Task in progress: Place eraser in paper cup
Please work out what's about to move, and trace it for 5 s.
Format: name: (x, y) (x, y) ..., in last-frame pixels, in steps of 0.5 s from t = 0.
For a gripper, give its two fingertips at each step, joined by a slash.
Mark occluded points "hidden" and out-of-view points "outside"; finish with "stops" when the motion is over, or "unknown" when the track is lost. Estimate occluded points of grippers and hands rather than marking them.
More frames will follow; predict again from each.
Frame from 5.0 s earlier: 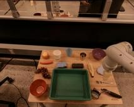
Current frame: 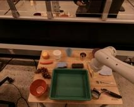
robot's right gripper: (93, 77)/(87, 63) (90, 76)/(84, 63) (87, 75)/(81, 62) (85, 73)/(79, 62) (85, 73)/(79, 61) (84, 71)/(78, 59) (82, 68)/(76, 56) (81, 67)/(74, 55) (79, 66)/(73, 55) stops

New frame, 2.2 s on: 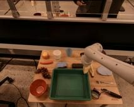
robot's right gripper: (85, 72)/(79, 60) (83, 69)/(77, 57) (81, 67)/(75, 56) (80, 66)/(74, 55) (79, 65)/(73, 54) (79, 66)/(73, 55) (79, 66)/(73, 56) (80, 67)/(74, 57) (81, 68)/(75, 58) (82, 69)/(75, 60) (83, 70)/(75, 61)

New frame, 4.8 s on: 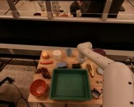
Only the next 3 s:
black eraser: (78, 66) (78, 66) (78, 66) (79, 66) (79, 62) (78, 60) (77, 59)
robot's right gripper: (83, 70)/(75, 61) (82, 69)/(76, 63) (79, 67)/(78, 66) (79, 66)/(79, 65) (81, 60)/(80, 60) (79, 59)/(79, 58) (78, 58)/(78, 57)

